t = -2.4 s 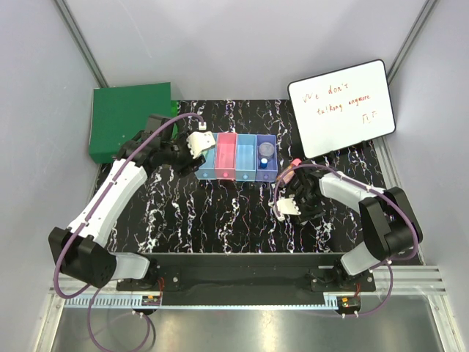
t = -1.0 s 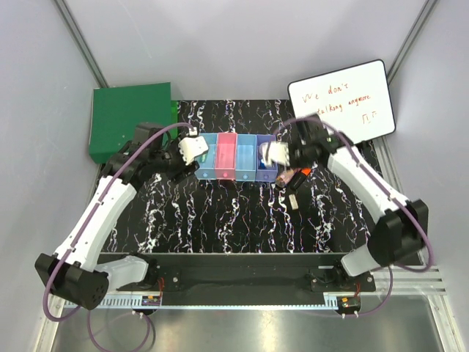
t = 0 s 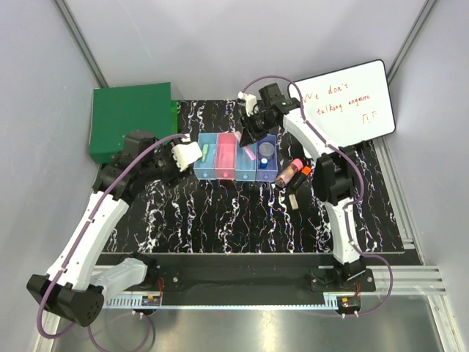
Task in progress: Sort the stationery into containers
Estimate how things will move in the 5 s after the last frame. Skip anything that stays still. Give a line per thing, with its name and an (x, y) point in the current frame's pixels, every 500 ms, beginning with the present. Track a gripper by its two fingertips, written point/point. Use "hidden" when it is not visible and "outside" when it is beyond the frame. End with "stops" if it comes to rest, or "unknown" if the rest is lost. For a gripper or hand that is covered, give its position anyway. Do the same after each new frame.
pink highlighter: (245, 147) (243, 150) (245, 152) (244, 154) stops
robot's right gripper: (241, 145)/(244, 144) (239, 150)/(241, 149) (242, 151)/(245, 149) (242, 152)/(247, 148) (248, 143)/(253, 139) (292, 180)/(294, 171) (308, 186)/(305, 176) (307, 186)/(302, 175) (307, 181)/(302, 170) (304, 180)/(299, 170) (302, 179)/(298, 171)

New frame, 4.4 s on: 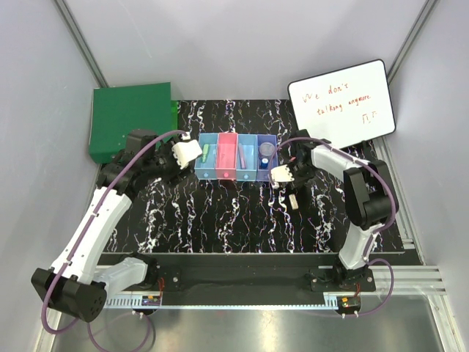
black highlighter with orange cap: (300, 178) hidden hidden hidden (311, 197) (311, 197) (317, 200) (317, 201) (317, 201) (317, 190) (302, 164)
robot's right gripper: (306, 180)/(300, 170) (302, 179)/(297, 169) (301, 173)/(301, 173) (308, 190)/(308, 190) (305, 192)/(305, 192) (308, 203)/(306, 195) (314, 207)/(313, 198) (314, 201)/(314, 201) (314, 201)/(314, 200) (313, 193)/(313, 191) (296, 168)/(296, 166)

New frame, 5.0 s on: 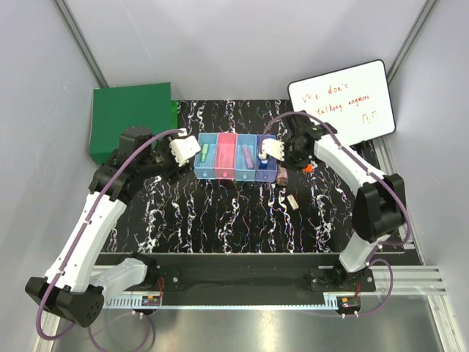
black highlighter with orange cap: (301, 163) (267, 148) (246, 143) (244, 148) (245, 152) (244, 154) (243, 158) stops
robot's left gripper: (181, 151)/(190, 168) (180, 154)/(189, 172) (180, 158)/(189, 175) (180, 157)/(189, 174) (179, 156)/(188, 173) (178, 155)/(188, 172) (178, 155)/(188, 172) (178, 157)/(187, 175) (183, 167)/(191, 185) (188, 163)/(195, 182) (189, 158)/(197, 177)
robot's right gripper: (294, 166)/(294, 164) (258, 144)/(259, 142) (241, 145)/(242, 144) (242, 146)/(243, 146) (243, 151)/(244, 150) (240, 154)/(245, 151) (242, 154)/(248, 150) (248, 146)/(255, 141) (282, 187)/(288, 180) (294, 209)/(300, 202) (292, 208)/(298, 201)

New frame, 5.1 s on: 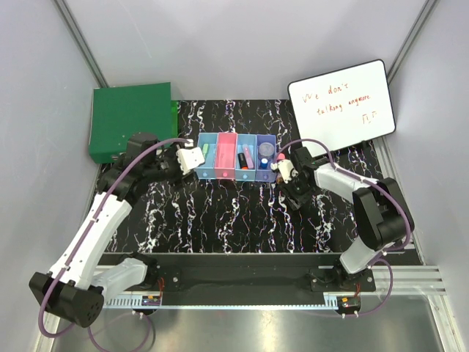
robot's left gripper: (190, 157)/(197, 176) (192, 155)/(199, 174) (192, 153)/(200, 172) (200, 155)/(207, 173) (217, 150)/(224, 163) (234, 151)/(239, 162) (247, 137)/(252, 144) (252, 136)/(255, 142) (252, 144)/(253, 147) (253, 146)/(253, 147) (233, 142)/(233, 142)
robot's right gripper: (292, 208)/(300, 201) (294, 205)/(297, 202) (295, 205)/(298, 203) (298, 199)/(300, 197) (287, 167)/(289, 164) (267, 146)/(269, 142) (258, 150)/(259, 145) (257, 150)/(259, 146) (257, 149)/(258, 144) (255, 158)/(261, 137) (257, 157)/(266, 133)

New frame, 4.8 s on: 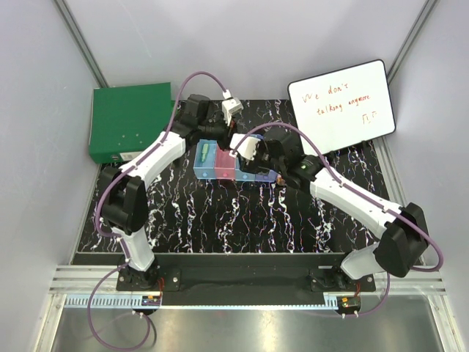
clear tube with pink cap: (281, 169) (281, 169) (281, 169) (281, 169) (281, 169) (281, 169) (282, 169) (285, 170) (287, 170) (296, 170) (301, 171)
robot's left gripper: (246, 145)/(246, 145) (218, 147)/(219, 148) (217, 152)/(222, 160) (216, 146)/(222, 154) (213, 136)/(220, 145) (211, 135)/(218, 144) (205, 132)/(213, 142) (202, 132)/(209, 142) (198, 130)/(205, 140) (199, 132)/(206, 141) (221, 137)/(226, 145)
robot's right gripper: (255, 159)/(263, 136) (259, 158)/(268, 135) (271, 162)/(285, 142) (278, 158)/(295, 146) (282, 162)/(297, 155) (282, 166)/(296, 160) (278, 172)/(291, 168) (278, 174)/(290, 171) (280, 176)/(291, 172) (292, 181)/(303, 177) (302, 179)/(312, 170)

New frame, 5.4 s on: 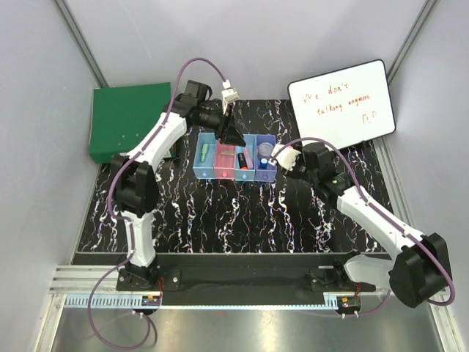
clear tube with pink cap: hidden (277, 146) (277, 145) (278, 143) (268, 139) (254, 137) (243, 137) (232, 135) (219, 148) (212, 181) (208, 204)
robot's left gripper: (244, 138)/(246, 144) (262, 139)/(261, 145) (266, 142)/(265, 148) (269, 143)/(268, 146) (265, 148)/(265, 151) (237, 135)/(240, 140) (230, 134)/(234, 140) (217, 130)/(221, 139) (208, 141)/(209, 151) (205, 166)/(202, 177) (202, 198)/(196, 207)
robot's right gripper: (299, 167)/(306, 155) (285, 157)/(289, 144) (281, 154)/(285, 141) (282, 154)/(286, 140) (277, 160)/(287, 136) (282, 157)/(294, 133) (287, 161)/(299, 138) (292, 163)/(304, 140) (295, 161)/(308, 139) stops

